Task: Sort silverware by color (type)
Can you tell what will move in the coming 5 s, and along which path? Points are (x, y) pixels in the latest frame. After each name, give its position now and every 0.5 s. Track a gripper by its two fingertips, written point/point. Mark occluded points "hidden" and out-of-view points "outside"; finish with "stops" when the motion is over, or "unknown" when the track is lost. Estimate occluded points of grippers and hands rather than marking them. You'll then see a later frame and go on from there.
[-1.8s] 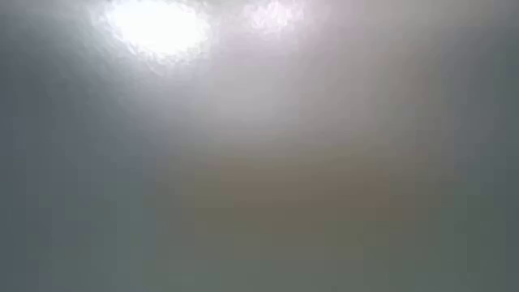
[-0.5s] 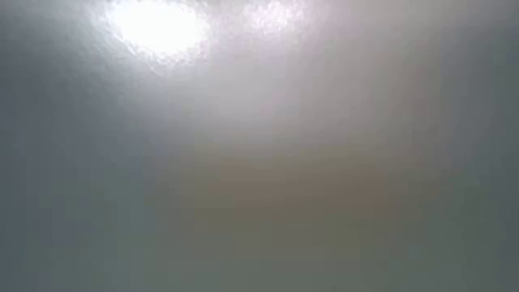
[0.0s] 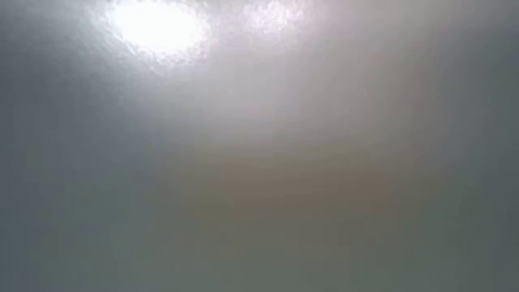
robot's right gripper: (400, 74)/(397, 94) (400, 74)/(397, 94) (399, 75)/(397, 94) (402, 66)/(398, 87) (393, 98)/(399, 109) (396, 138)/(411, 141) (378, 161)/(393, 160) (368, 184)/(380, 182) (370, 187)/(371, 187) (337, 111)/(338, 111) (293, 92)/(294, 92)

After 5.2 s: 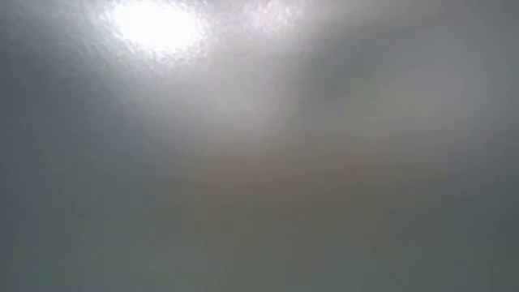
robot's right gripper: (285, 105)/(286, 106) (282, 110)/(286, 113) (357, 127)/(362, 126) (372, 165)/(372, 162) (377, 193)/(374, 191) (372, 177)/(372, 176) (312, 84)/(313, 84) (273, 89)/(278, 91) (344, 102)/(349, 106) (437, 132)/(426, 135) (453, 181)/(438, 181)

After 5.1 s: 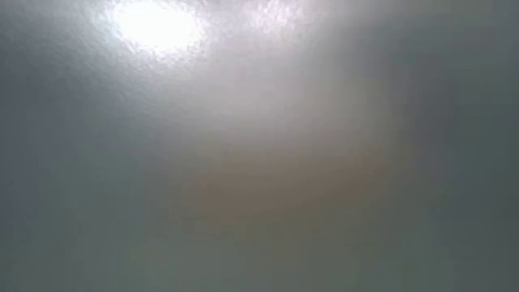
robot's right gripper: (450, 188)/(435, 188) (433, 201)/(427, 200) (378, 129)/(377, 129) (255, 50)/(255, 51) (294, 108)/(296, 108) (389, 141)/(394, 141) (425, 185)/(429, 181) (423, 191)/(427, 188) (413, 183)/(417, 182) (425, 210)/(428, 209) (376, 154)/(378, 154)

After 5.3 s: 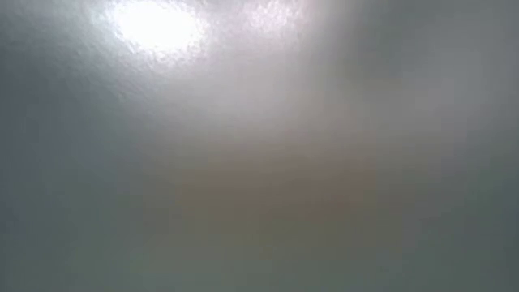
robot's right gripper: (340, 78)/(341, 80) outside outside/(291, 18) (351, 80)/(346, 96) (379, 149)/(385, 150) (429, 192)/(438, 192) (431, 199)/(433, 199) (339, 123)/(340, 123) (281, 85)/(282, 85) (301, 98)/(305, 97) (354, 81)/(356, 85)

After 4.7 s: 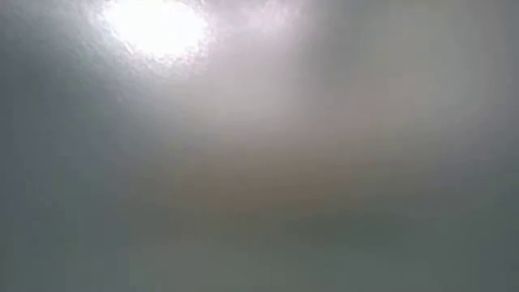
robot's right gripper: (318, 91)/(322, 92) (400, 87)/(402, 91) outside outside outside outside outside (450, 117)/(451, 117) (324, 74)/(324, 74) (291, 69)/(296, 72) (365, 97)/(375, 104)

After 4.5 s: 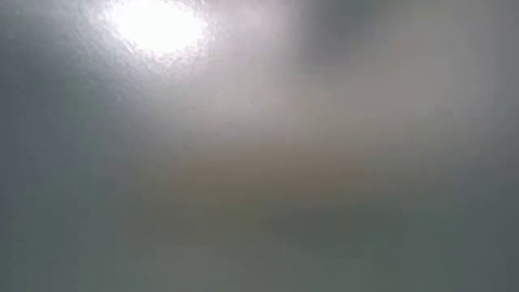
robot's right gripper: (291, 69)/(296, 72) (365, 97)/(375, 104) outside outside outside outside outside outside outside outside outside

